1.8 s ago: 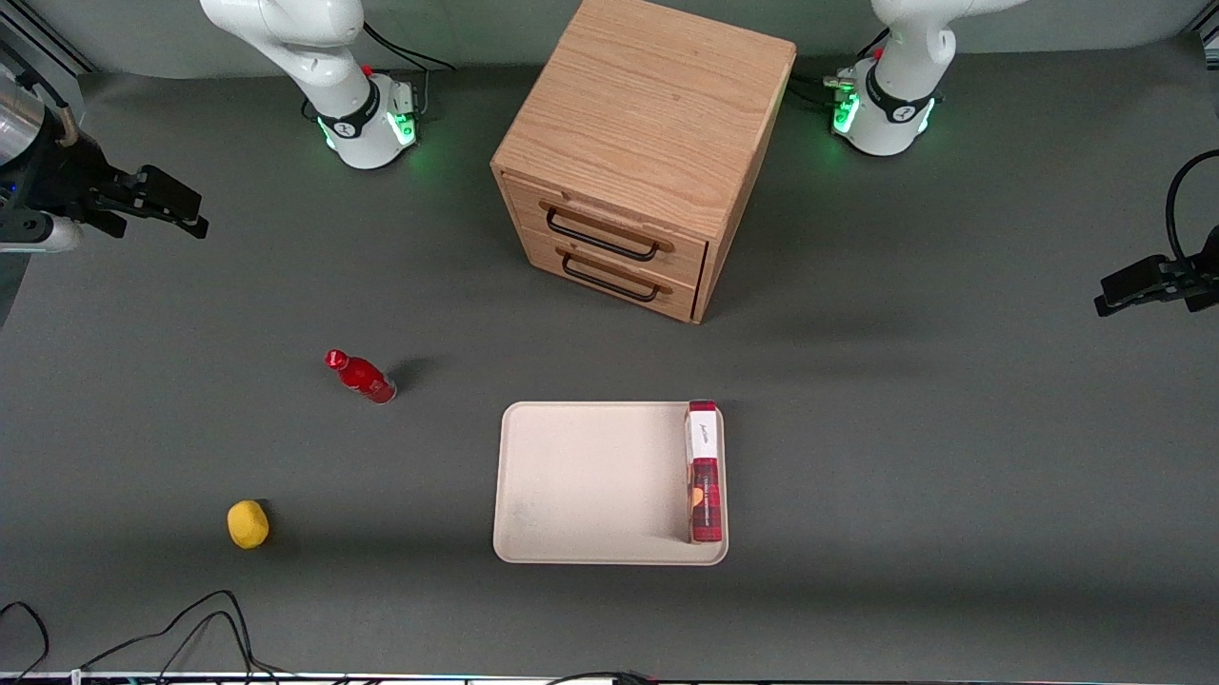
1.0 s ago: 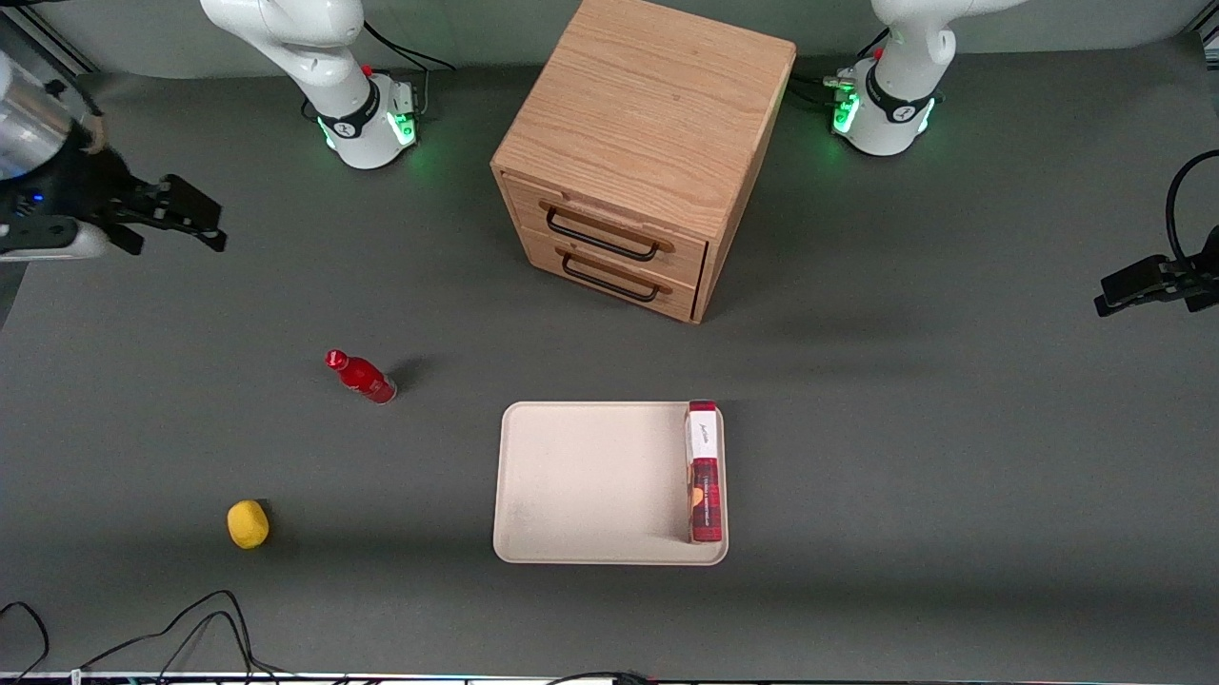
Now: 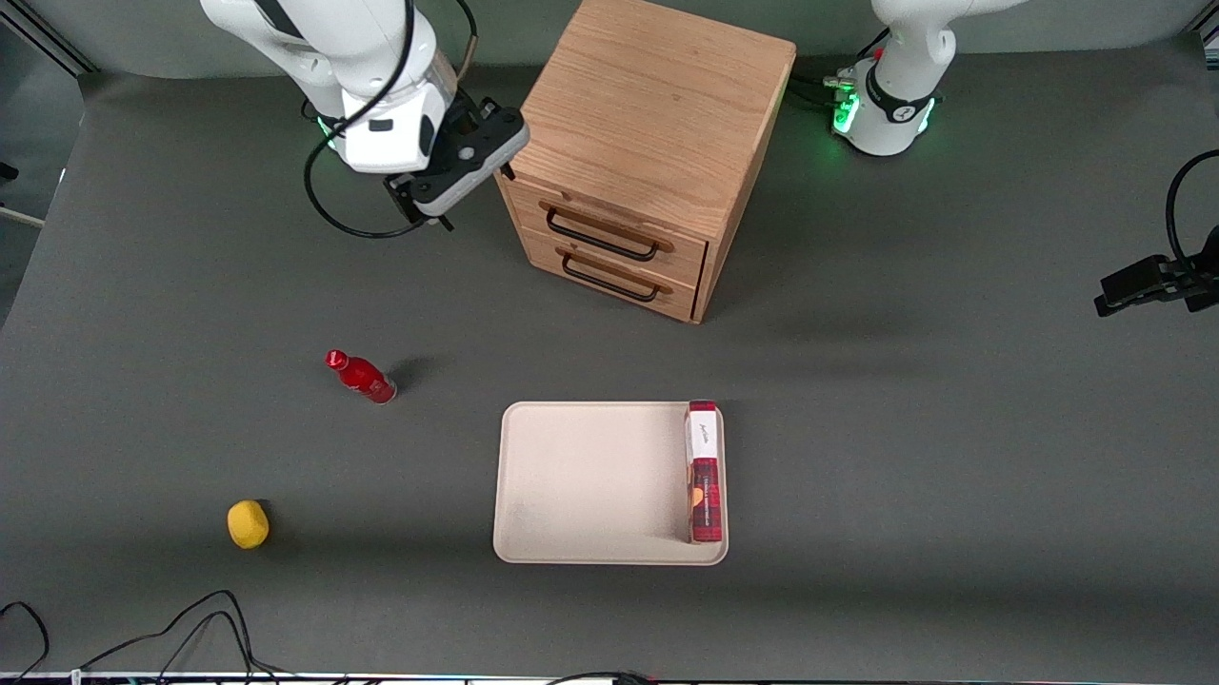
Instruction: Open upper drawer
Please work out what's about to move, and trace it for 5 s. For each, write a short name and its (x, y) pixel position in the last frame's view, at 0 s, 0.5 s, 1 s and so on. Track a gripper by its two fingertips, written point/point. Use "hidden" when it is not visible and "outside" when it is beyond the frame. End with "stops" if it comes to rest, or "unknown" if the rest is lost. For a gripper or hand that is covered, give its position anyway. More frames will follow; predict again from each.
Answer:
wooden drawer with black handle: (634, 160) (634, 160) (634, 160) (634, 160) (634, 160) (634, 160) (632, 165) (627, 177) (620, 193) (615, 204) (611, 214)
gripper: (450, 224)/(507, 177) (508, 219)/(551, 163) (530, 231)/(564, 172) (551, 260)/(580, 202) (562, 277)/(589, 221) (571, 287)/(596, 232) (573, 297)/(597, 243) (567, 319)/(593, 266) (555, 337)/(583, 285) (551, 346)/(580, 293) (544, 361)/(574, 308)

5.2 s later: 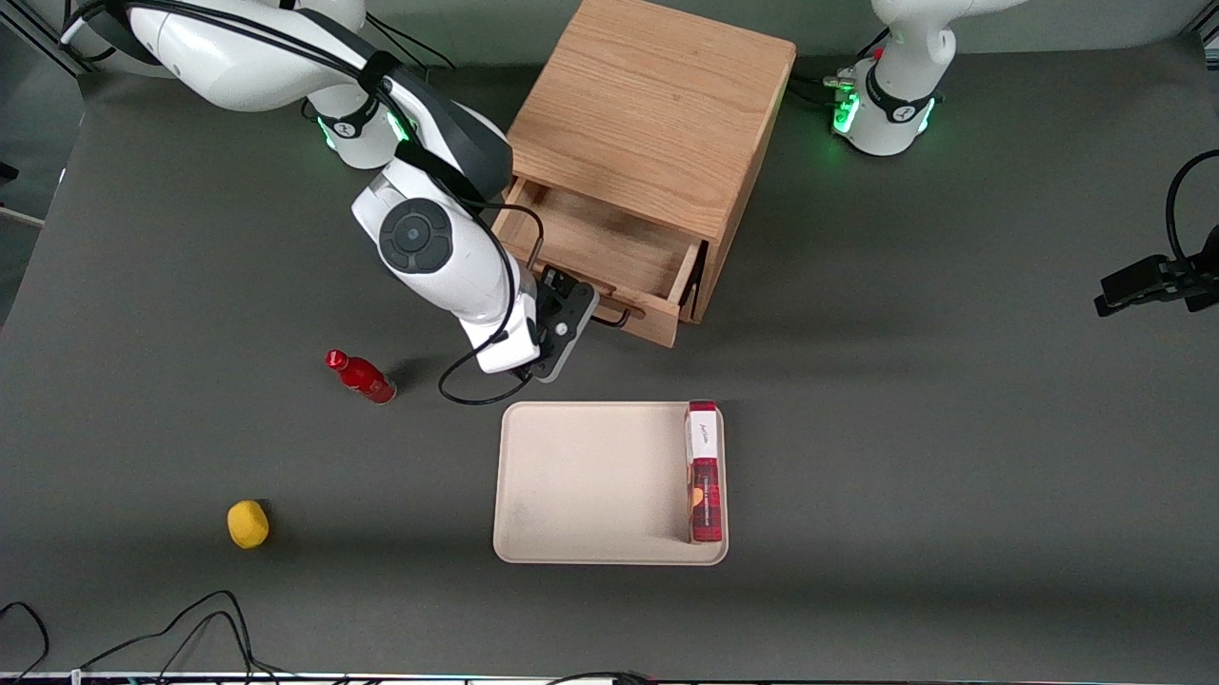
wooden drawer with black handle: (609, 217) (600, 237) (594, 250) (586, 268) (577, 287) (576, 291) stops
gripper: (543, 364)/(573, 311) (529, 385)/(561, 332) (519, 404)/(552, 351) (509, 421)/(543, 368) (494, 441)/(531, 389) (490, 449)/(527, 396) (488, 451)/(527, 394) (433, 452)/(485, 393) (251, 386)/(326, 337) (170, 274)/(247, 251) (118, 252)/(194, 246)

